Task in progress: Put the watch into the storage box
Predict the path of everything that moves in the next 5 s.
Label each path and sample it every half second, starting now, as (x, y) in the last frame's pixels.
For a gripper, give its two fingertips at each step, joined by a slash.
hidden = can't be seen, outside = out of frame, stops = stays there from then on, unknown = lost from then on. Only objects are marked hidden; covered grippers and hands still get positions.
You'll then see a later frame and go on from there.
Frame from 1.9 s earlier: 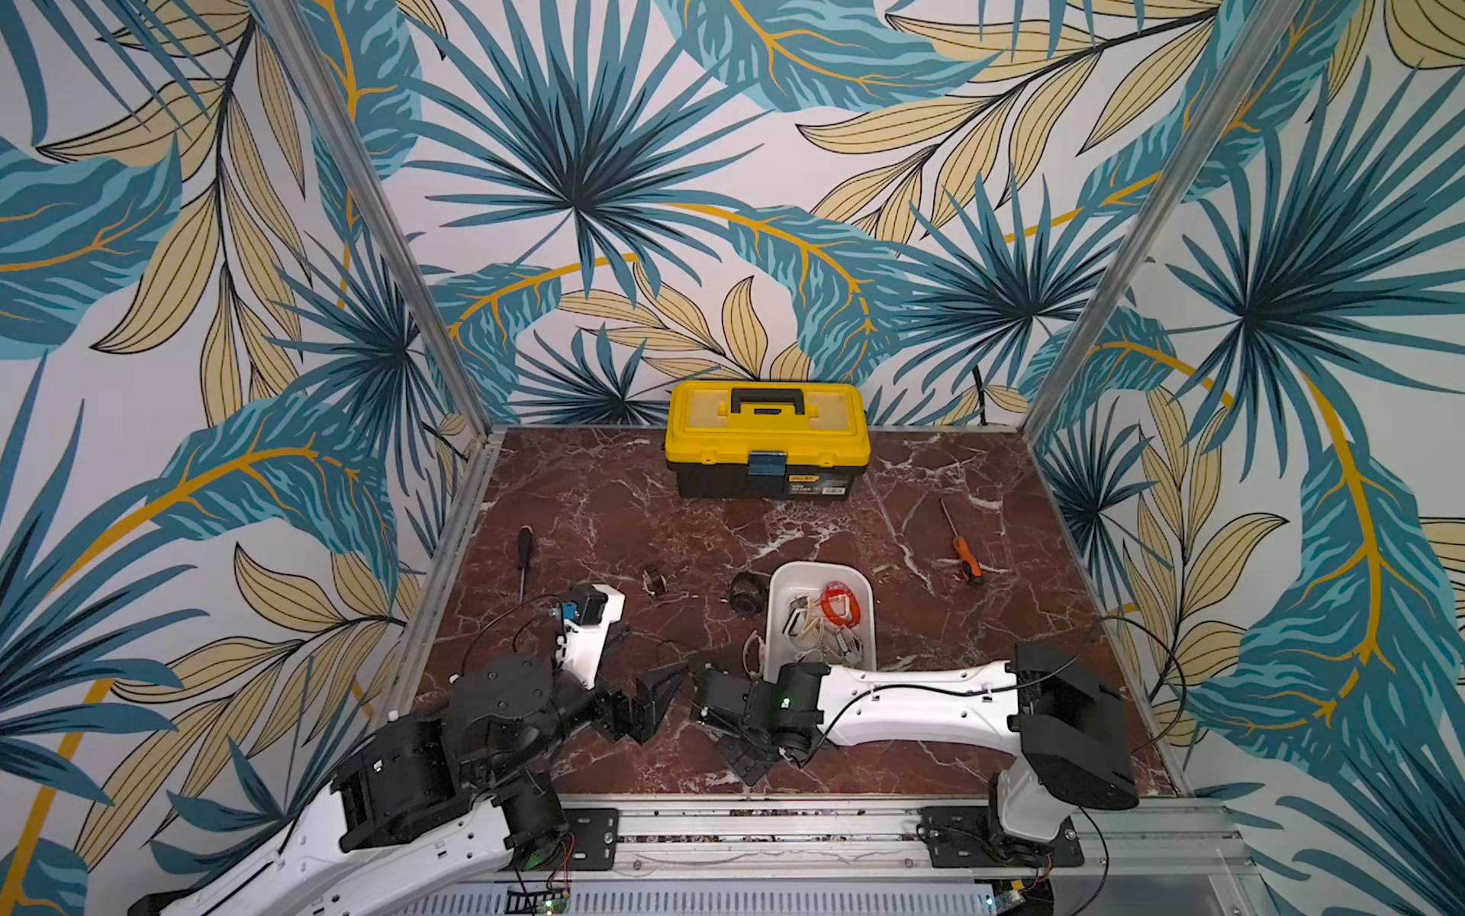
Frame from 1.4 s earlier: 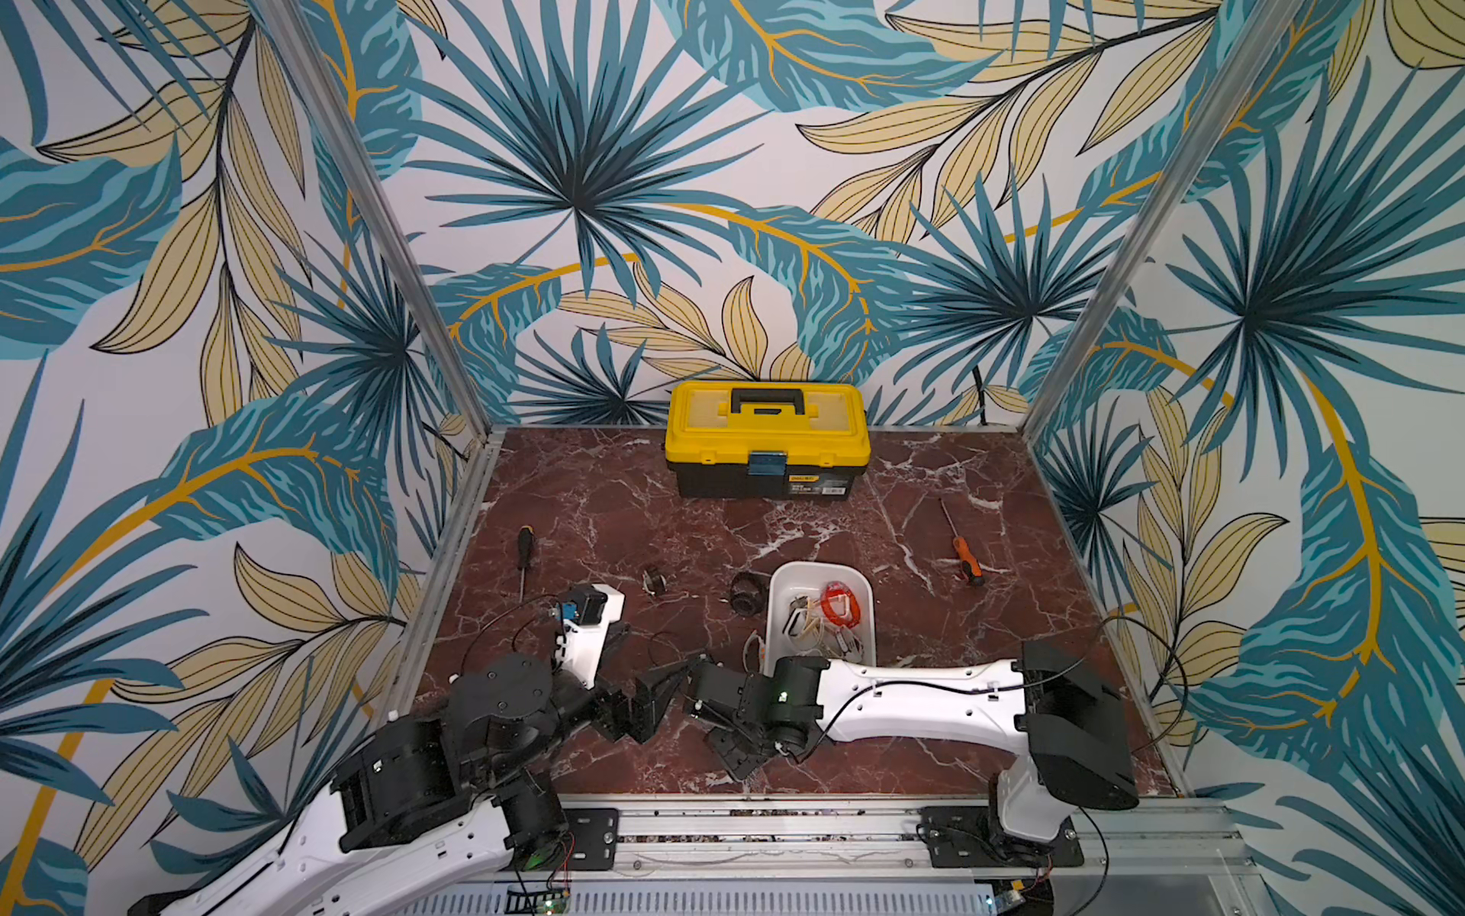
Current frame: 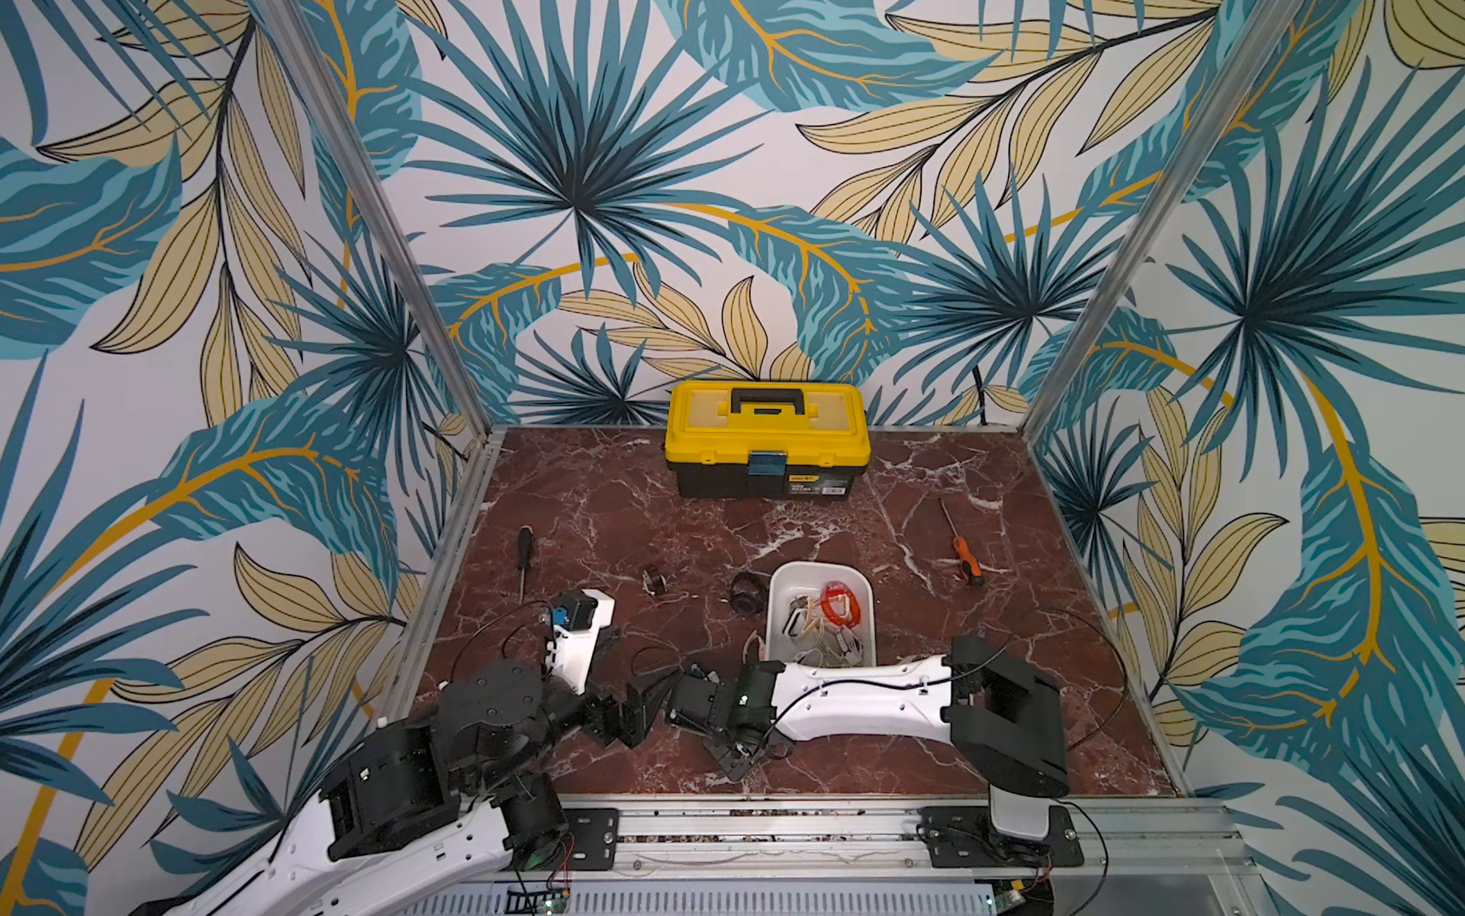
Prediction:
left gripper: (678, 671)/(636, 740) (680, 669)/(639, 737) (685, 670)/(642, 739) (688, 671)/(645, 740) (690, 671)/(648, 740) (694, 671)/(653, 739) (699, 672)/(658, 737) (714, 673)/(698, 722) (709, 642)/(699, 683) (695, 600)/(681, 637) (681, 557)/(663, 592)
right gripper: (723, 765)/(737, 776) (751, 753)/(765, 765) (785, 705)/(801, 718) (788, 690)/(804, 704) (784, 690)/(800, 704) (791, 680)/(808, 694) (796, 675)/(820, 699) (799, 665)/(835, 704) (808, 670)/(849, 714) (818, 680)/(861, 725) (828, 691)/(874, 737)

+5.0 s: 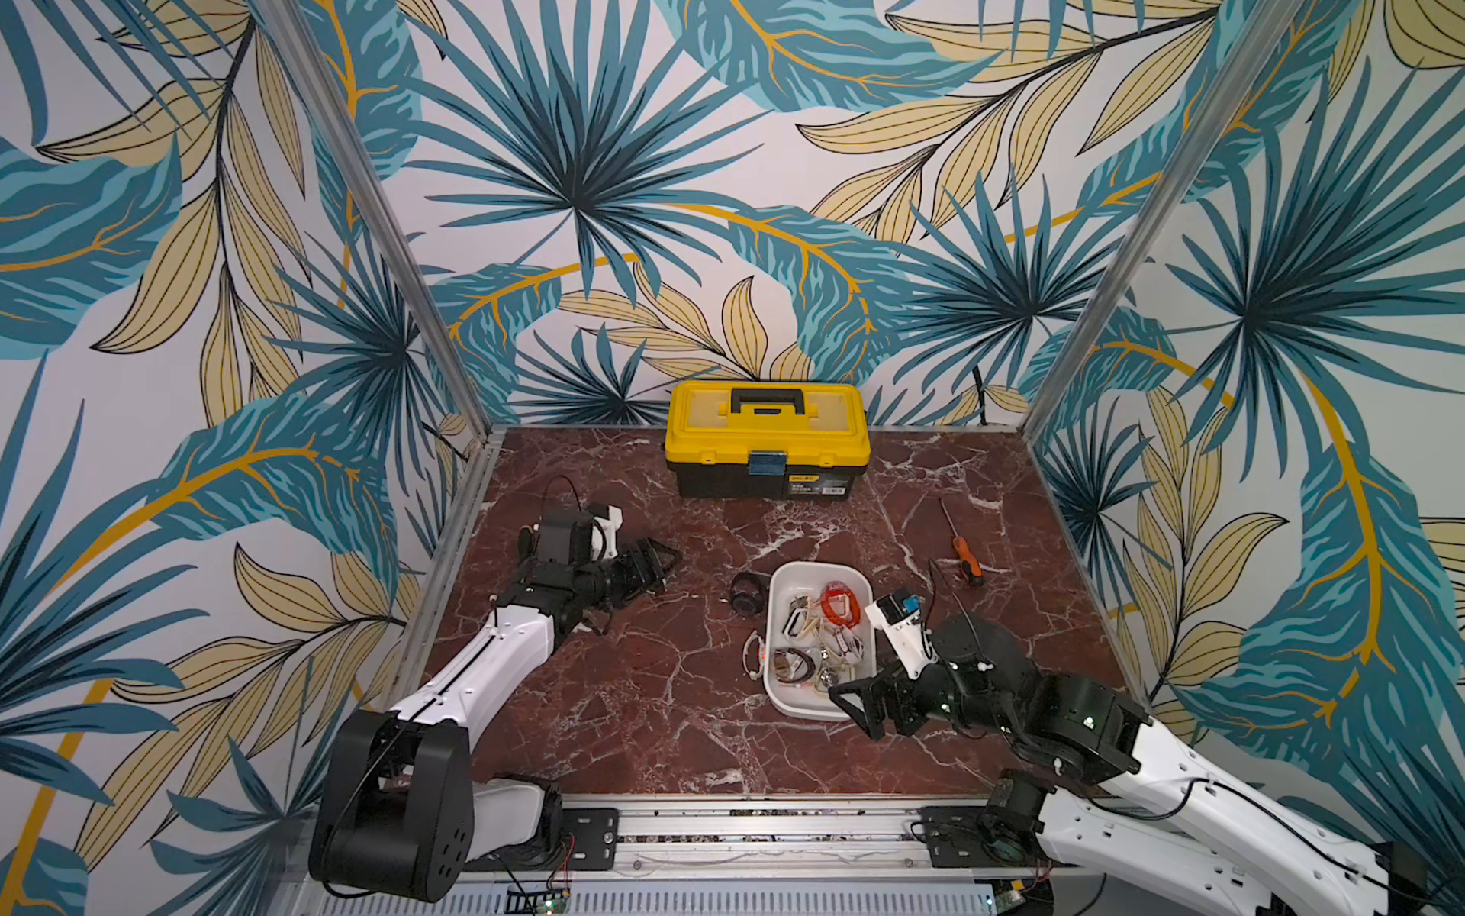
thin dark-strap watch: (655, 582) (655, 582) hidden hidden hidden hidden hidden hidden (799, 627) stops
left gripper: (680, 554)/(662, 589) (670, 564)/(660, 587) (665, 571)/(659, 586) (664, 574)/(659, 585) (662, 572)/(657, 584) (672, 576)/(667, 588) (735, 595)/(727, 606) (809, 621)/(799, 629) stops
right gripper: (829, 692)/(874, 737) (828, 694)/(876, 742) (813, 681)/(857, 729) (790, 665)/(831, 712) (772, 657)/(813, 702) (778, 649)/(815, 694) (824, 646)/(856, 697) (876, 653)/(906, 709) stops

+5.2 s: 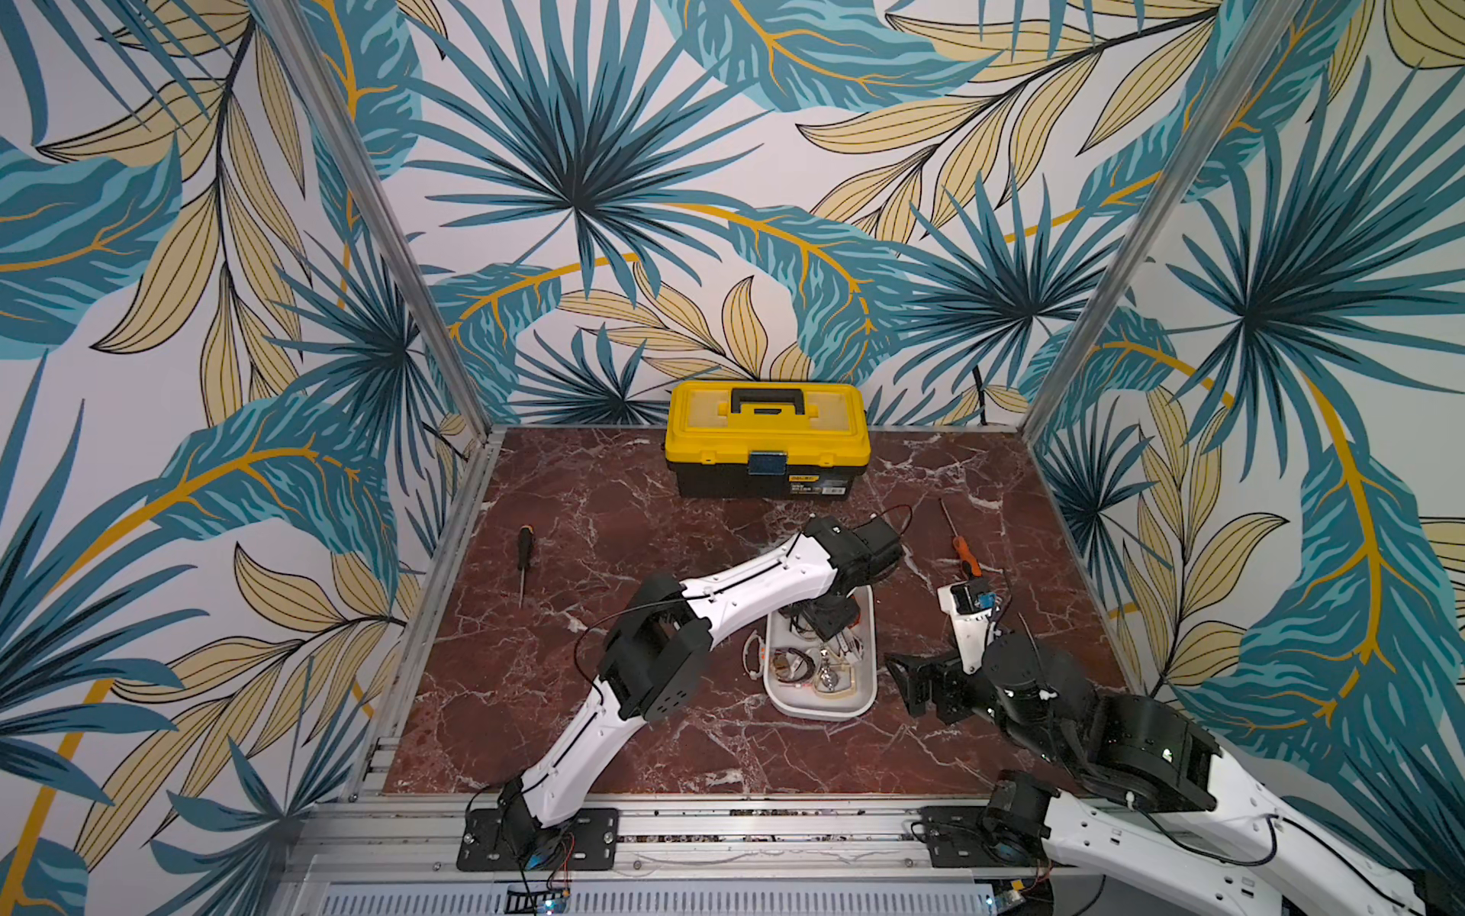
white storage box: (820, 641) (820, 641) (820, 641) (820, 641) (820, 641) (823, 646) (838, 664) stops
orange watch: hidden (840, 605) (840, 605) (840, 605) (840, 605) (846, 611) (872, 634) (871, 633) (865, 627) hidden hidden
left gripper: (820, 623)/(810, 630) (808, 603)/(799, 610) (806, 591)/(796, 598) (809, 591)/(797, 597) (810, 594)/(798, 599) (821, 602)/(809, 609) (844, 618)/(832, 625) (842, 618)/(828, 624) (839, 615)/(825, 620) (865, 653)/(852, 660) (870, 662)/(856, 669)

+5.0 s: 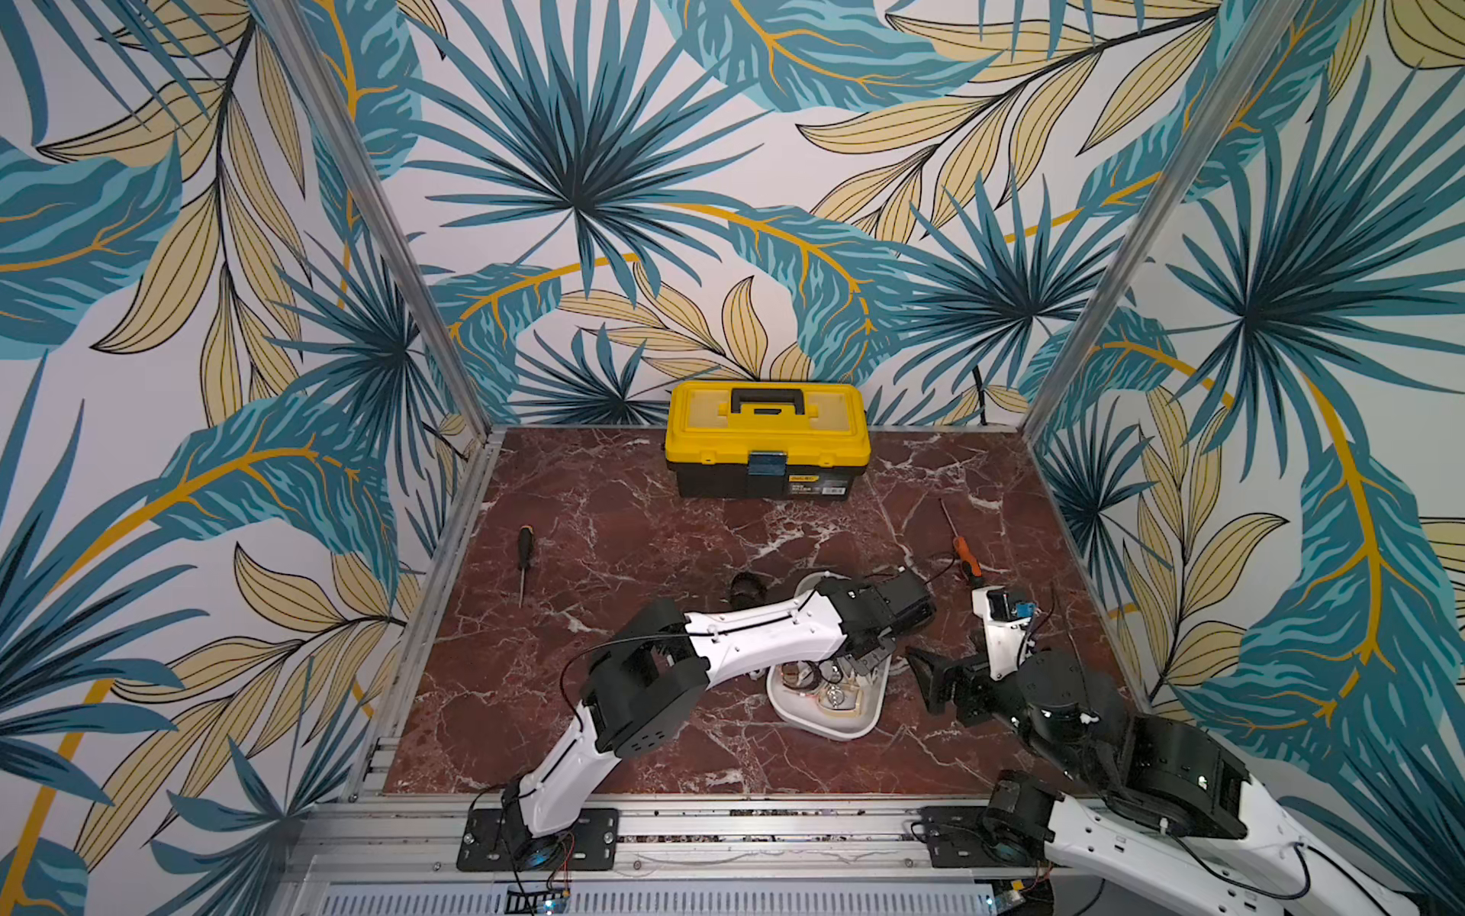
left gripper: (870, 662)/(856, 669) (865, 662)/(852, 669) (848, 627)/(833, 648) (830, 591)/(815, 626) (794, 574)/(781, 618) (744, 588)/(736, 633) (726, 602)/(719, 646) stops
right gripper: (907, 648)/(934, 710) (907, 648)/(934, 710) (903, 647)/(929, 707) (899, 646)/(923, 705) (883, 629)/(897, 681) (852, 598)/(853, 640) (840, 587)/(840, 624) (841, 589)/(841, 620) (857, 594)/(858, 629) (866, 602)/(867, 639) (876, 600)/(874, 639)

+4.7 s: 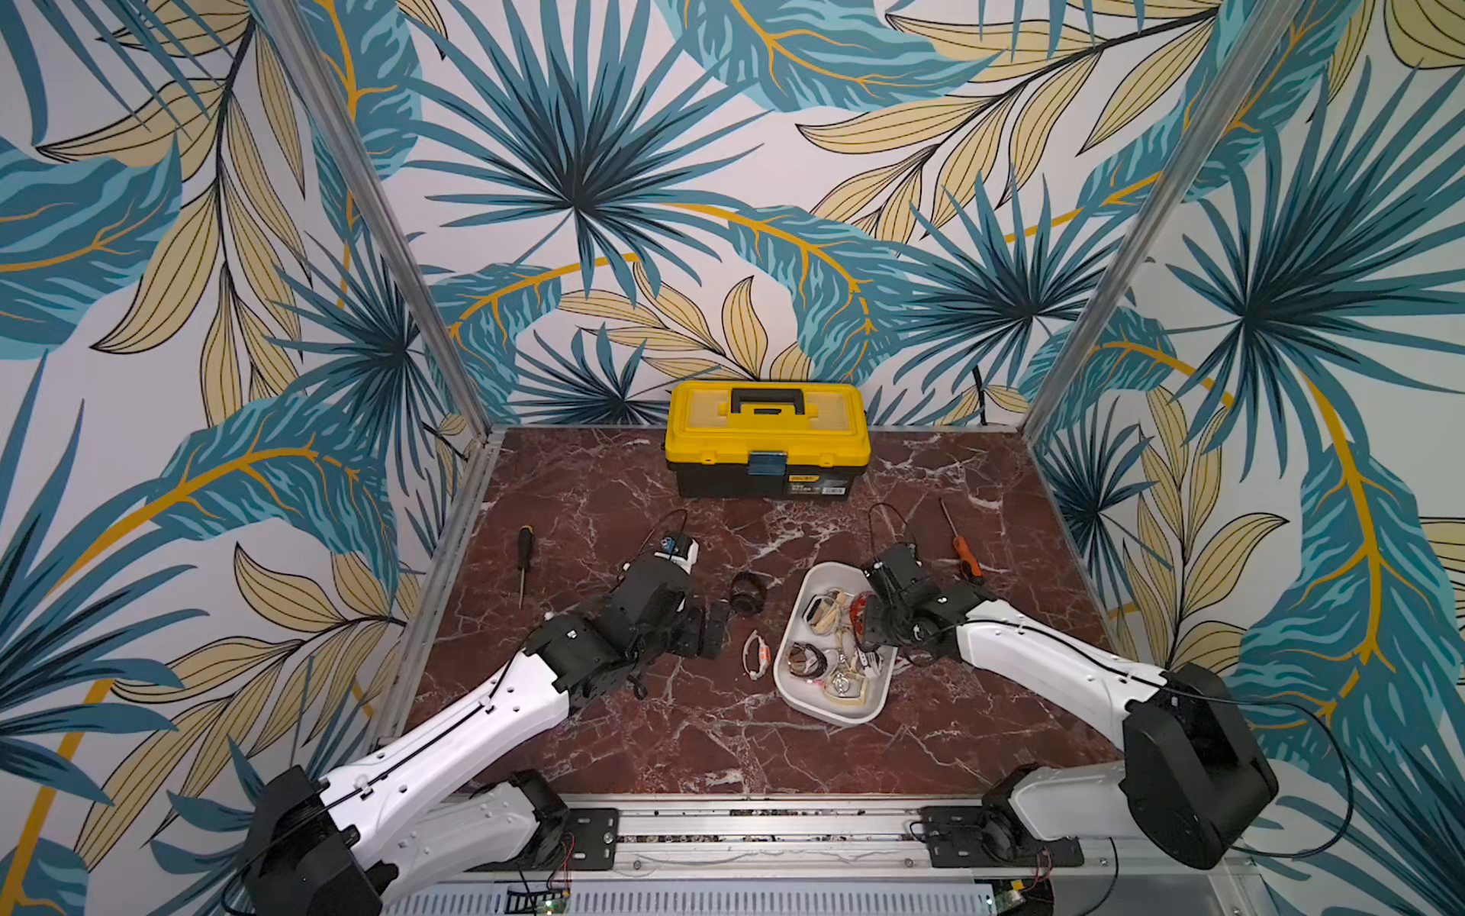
right gripper: (868, 607)/(868, 643) (881, 595)/(879, 637) (858, 601)/(856, 638) (853, 602)/(853, 637) (859, 598)/(862, 633) (863, 600)/(864, 638) (862, 600)/(860, 644) (865, 592)/(865, 636) (865, 589)/(865, 632) (914, 599)/(909, 640) (949, 614)/(939, 651)

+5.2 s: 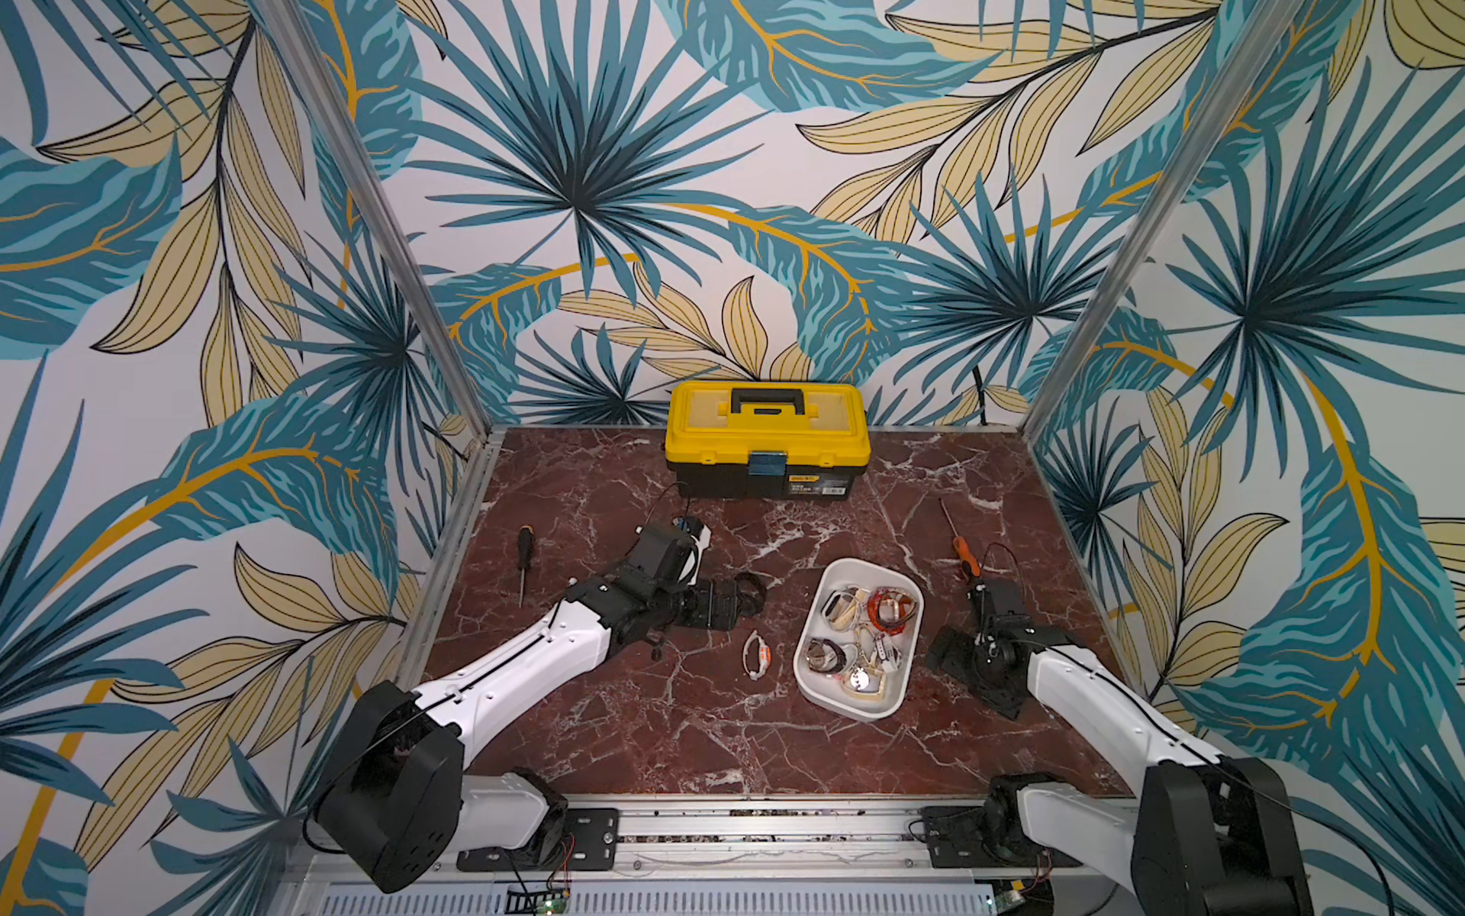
orange watch: (888, 609) (872, 602) (856, 595) (856, 595) (856, 595) (856, 595) (856, 595) (856, 595) (856, 595) hidden hidden
pale pink watch: (753, 657) (753, 657) (753, 657) (753, 657) (758, 657) (758, 657) (754, 654) (749, 650) (816, 640) (847, 667) (845, 671)
left gripper: (739, 584)/(735, 627) (742, 586)/(736, 630) (743, 591)/(737, 634) (738, 626)/(731, 660) (760, 641)/(751, 669) (760, 641)/(751, 657) (757, 641)/(747, 652) (752, 638)/(743, 650) (819, 629)/(809, 643) (863, 655)/(852, 662) (868, 662)/(852, 669)
right gripper: (941, 630)/(929, 664) (924, 587)/(913, 620) (908, 552)/(899, 585) (888, 621)/(916, 668) (847, 694)/(890, 735) (842, 689)/(884, 731) (839, 689)/(880, 731) (847, 679)/(882, 723) (865, 673)/(899, 722) (877, 676)/(911, 728) (877, 678)/(911, 731)

